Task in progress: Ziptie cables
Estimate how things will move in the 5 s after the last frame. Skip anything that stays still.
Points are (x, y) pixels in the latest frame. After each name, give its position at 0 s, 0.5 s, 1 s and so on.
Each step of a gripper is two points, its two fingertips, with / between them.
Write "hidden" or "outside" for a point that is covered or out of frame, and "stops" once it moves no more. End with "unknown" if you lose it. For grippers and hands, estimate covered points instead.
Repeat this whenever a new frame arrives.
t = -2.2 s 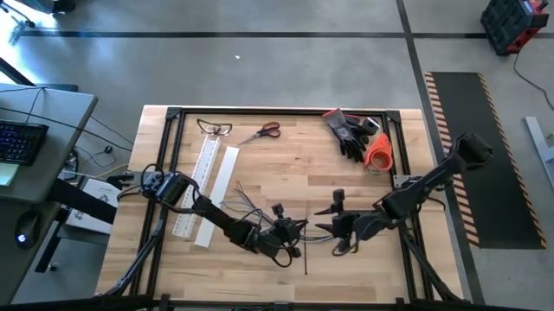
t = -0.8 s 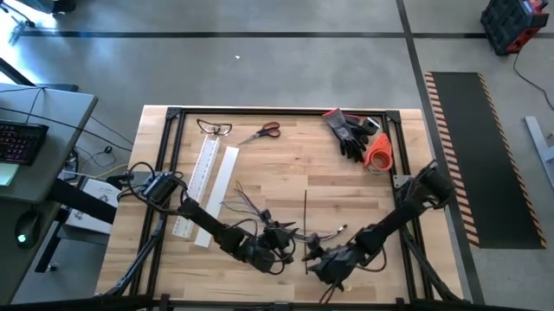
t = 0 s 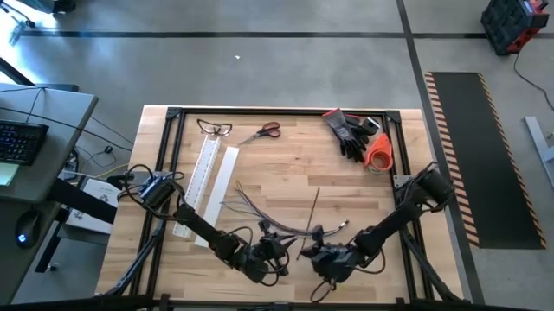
robot's left gripper: (295, 237)/(296, 238) (304, 243)/(305, 249) (309, 242)/(310, 248) (308, 246)/(308, 250) (310, 242)/(311, 249) (312, 247)/(313, 249) (313, 248)/(313, 248) (313, 247)/(313, 247) (308, 249)/(308, 253) (314, 248)/(315, 257) (316, 249)/(316, 250)
robot's right gripper: (300, 252)/(300, 252) (311, 245)/(311, 245) (311, 247)/(311, 247) stops

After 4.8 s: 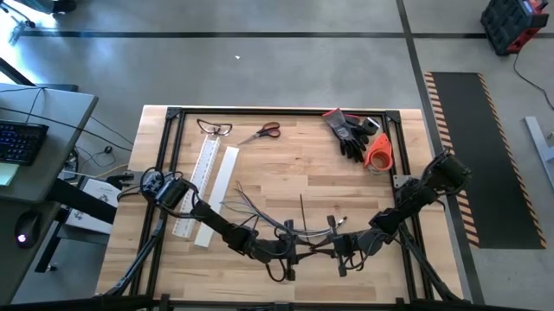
robot's right gripper: (309, 250)/(309, 250) (310, 253)/(309, 248) (318, 255)/(315, 242) (315, 249)/(315, 249) (315, 251)/(315, 251) (313, 247)/(313, 247) (311, 207)/(312, 203) (305, 201)/(308, 193) (300, 207)/(302, 199) (301, 203)/(301, 203) (303, 212)/(303, 212)

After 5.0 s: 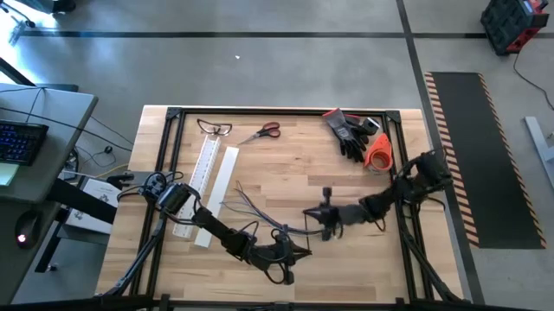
black zip tie: (306, 229) (307, 237) (306, 241) stops
robot's right gripper: (303, 212)/(303, 212) (309, 225)/(309, 225) (305, 232)/(305, 232) (307, 237)/(307, 237) (307, 237)/(307, 237) (305, 240)/(305, 240) (305, 241)/(305, 241) (307, 240)/(307, 240) (306, 239)/(306, 239) (307, 243)/(307, 243) (308, 244)/(308, 244)

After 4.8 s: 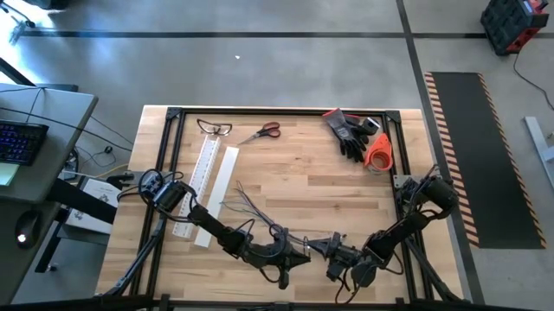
black zip tie: (306, 244) (306, 245) (308, 236) (310, 228) (310, 228) (310, 228) (309, 231) (306, 238) (306, 242) stops
robot's right gripper: (307, 243)/(307, 243) (308, 246)/(308, 246) (310, 249)/(310, 249) (307, 248)/(307, 248) (315, 216)/(316, 209) (311, 221)/(313, 209) (310, 214)/(310, 214) (305, 224)/(305, 224) (300, 229)/(300, 229) (299, 234)/(299, 234) (299, 234)/(299, 234)

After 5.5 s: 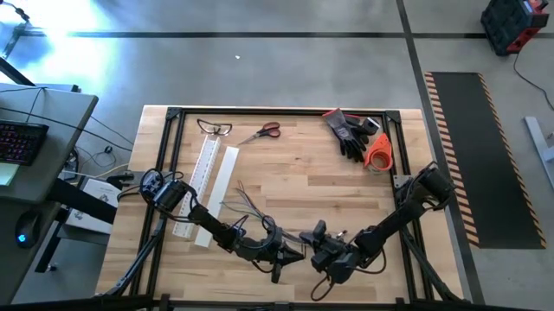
black zip tie: (304, 244) (303, 246) (303, 248) (305, 250) (306, 251) (305, 251) (305, 251) (304, 251) (304, 254) stops
robot's left gripper: (304, 257)/(304, 257) (304, 257)/(304, 257) (305, 256)/(305, 256) (305, 253)/(305, 253) (299, 256)/(299, 256) (298, 237)/(299, 244) (304, 235)/(305, 245) (304, 240)/(304, 240) (301, 242)/(301, 242) stops
robot's right gripper: (299, 235)/(299, 235) (299, 240)/(299, 240) (301, 245)/(301, 245) (303, 251)/(303, 251) (303, 252)/(303, 252) (302, 250)/(302, 250) (302, 251)/(302, 251) (302, 251)/(302, 251) (301, 258)/(299, 245) (312, 269)/(307, 252) (314, 255)/(312, 250)

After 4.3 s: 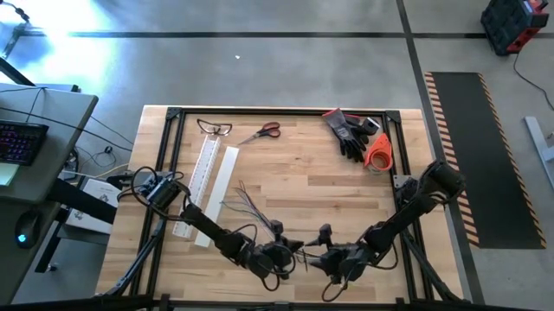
bundle of cables: (278, 237) (279, 237) (280, 238) (284, 240) (287, 242) (291, 242) (294, 242) (297, 241) (299, 239) stops
black zip tie: (304, 256) (303, 256) (303, 256) (303, 256) (301, 255) (302, 252) (304, 249) (306, 247) (308, 244) (311, 242) (312, 241)
robot's left gripper: (303, 244)/(303, 244) (302, 244)/(302, 244) (301, 245)/(301, 245) (302, 246)/(302, 246) (301, 247)/(301, 247) (302, 247)/(302, 247) (304, 239)/(304, 239) (305, 238)/(305, 238) (311, 235)/(311, 235) (311, 227)/(311, 227) (311, 226)/(311, 226)
robot's right gripper: (309, 262)/(305, 246) (313, 261)/(310, 249) (317, 242)/(317, 242) (323, 240)/(323, 240) (333, 236)/(333, 236) (334, 239)/(334, 239) (335, 227)/(335, 225) (338, 223)/(339, 211) (325, 262)/(324, 248) (314, 256)/(317, 244) (313, 250)/(317, 238)

